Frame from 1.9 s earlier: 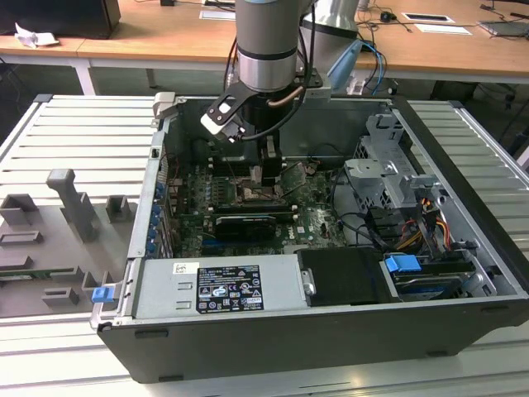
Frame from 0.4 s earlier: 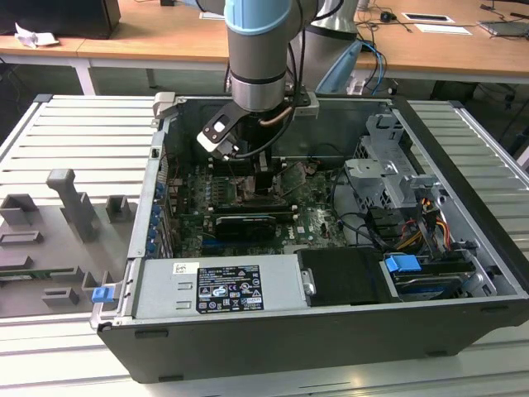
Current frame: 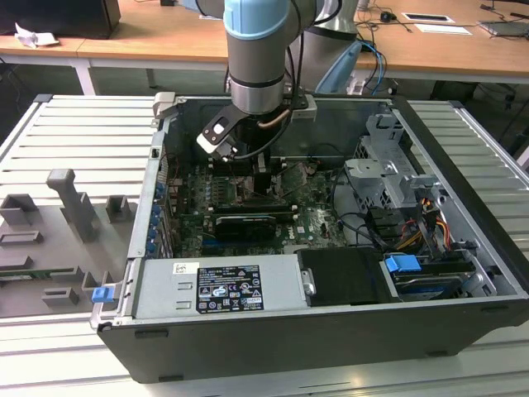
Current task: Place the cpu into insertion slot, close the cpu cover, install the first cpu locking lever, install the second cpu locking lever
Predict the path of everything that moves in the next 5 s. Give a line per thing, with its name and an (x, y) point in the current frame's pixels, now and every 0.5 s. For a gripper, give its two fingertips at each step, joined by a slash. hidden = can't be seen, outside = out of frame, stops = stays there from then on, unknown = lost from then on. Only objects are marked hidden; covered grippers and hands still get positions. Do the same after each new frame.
gripper: (260, 199)/(258, 182) (260, 201)/(257, 184) (260, 203)/(257, 185) (260, 200)/(257, 182) (259, 190)/(259, 188) (259, 188)/(259, 187) (259, 186)/(259, 186) (261, 186)/(261, 186) (263, 186)/(263, 186) (263, 182)/(263, 182) (264, 180)/(264, 180)

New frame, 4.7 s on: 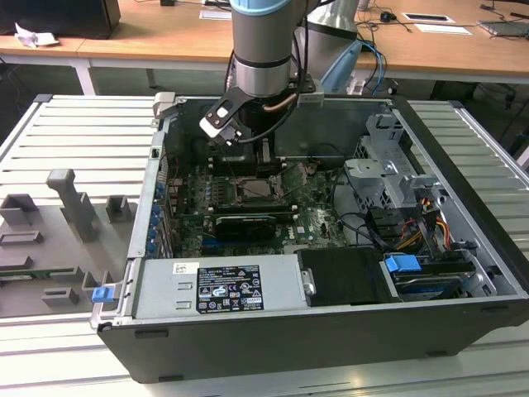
gripper: (263, 181)/(263, 180) (265, 180)/(265, 179) (265, 176)/(265, 176) (267, 171)/(267, 171) (274, 168)/(274, 168) (279, 168)/(279, 168) (281, 168)/(281, 168) (282, 168)/(282, 168) (283, 168)/(283, 167) stops

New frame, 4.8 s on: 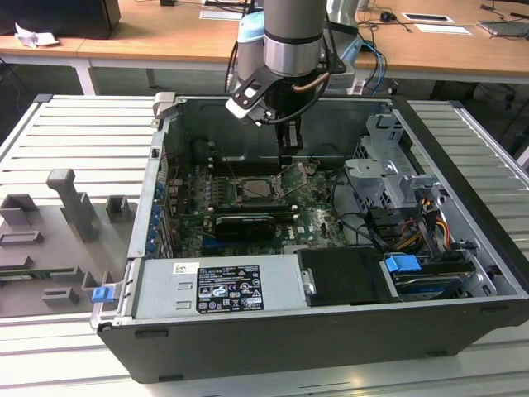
gripper: (286, 168)/(285, 167) (287, 168)/(287, 167) (291, 168)/(291, 167) (301, 167)/(301, 167) (304, 167)/(304, 167) (307, 167)/(307, 167) (310, 167)/(310, 167) (311, 168)/(311, 167) (313, 170)/(313, 170) (317, 174)/(317, 173) (315, 177)/(315, 177)

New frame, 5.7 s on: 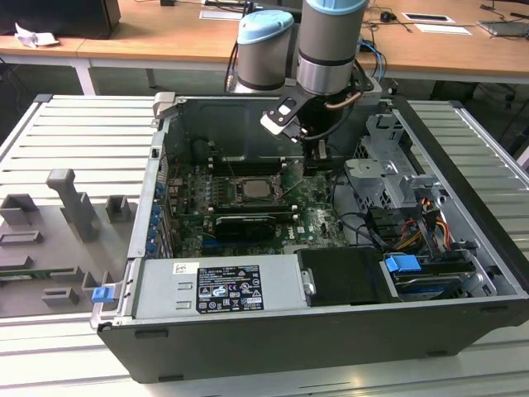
metal CPU socket cover: (288, 179) (284, 177) (280, 176) (278, 176) (270, 181) (258, 189) stops
thin metal locking lever: (231, 169) (231, 169) (231, 169) (231, 169) (233, 168) (236, 167) (242, 168) (248, 169) stops
gripper: (309, 177)/(309, 177) (302, 178)/(302, 177) (296, 178)/(296, 177) (292, 178)/(292, 178) (285, 178)/(285, 178) (278, 181)/(278, 180) (271, 183)/(271, 183) (264, 183)/(264, 183) stops

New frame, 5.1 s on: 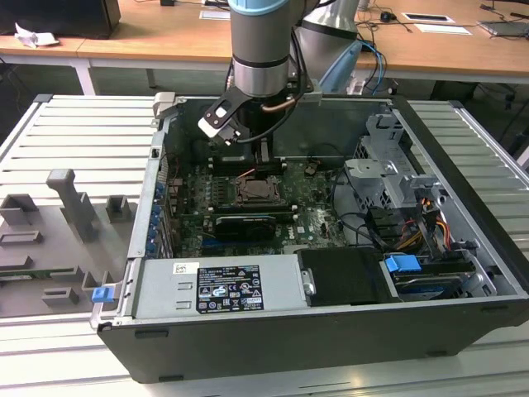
gripper: (261, 181)/(261, 180) (261, 180)/(261, 180) (261, 180)/(261, 179) (261, 178)/(261, 178) (262, 177)/(262, 177) (262, 176)/(262, 175) (262, 175)/(262, 174) (262, 174)/(262, 174) (262, 173)/(262, 173) stops

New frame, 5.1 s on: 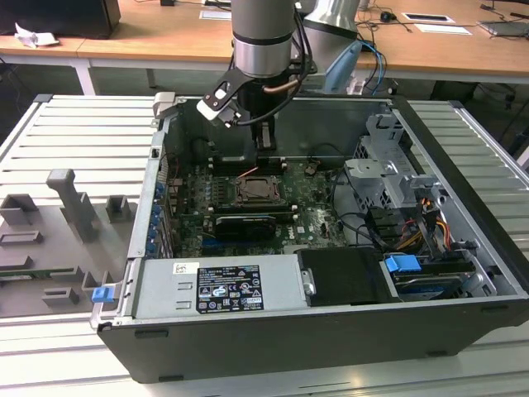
gripper: (262, 169)/(262, 169) (262, 168)/(262, 168) (262, 163)/(262, 163) (263, 157)/(263, 157) (262, 157)/(262, 157) (261, 158)/(261, 157) (260, 158)/(260, 158) stops

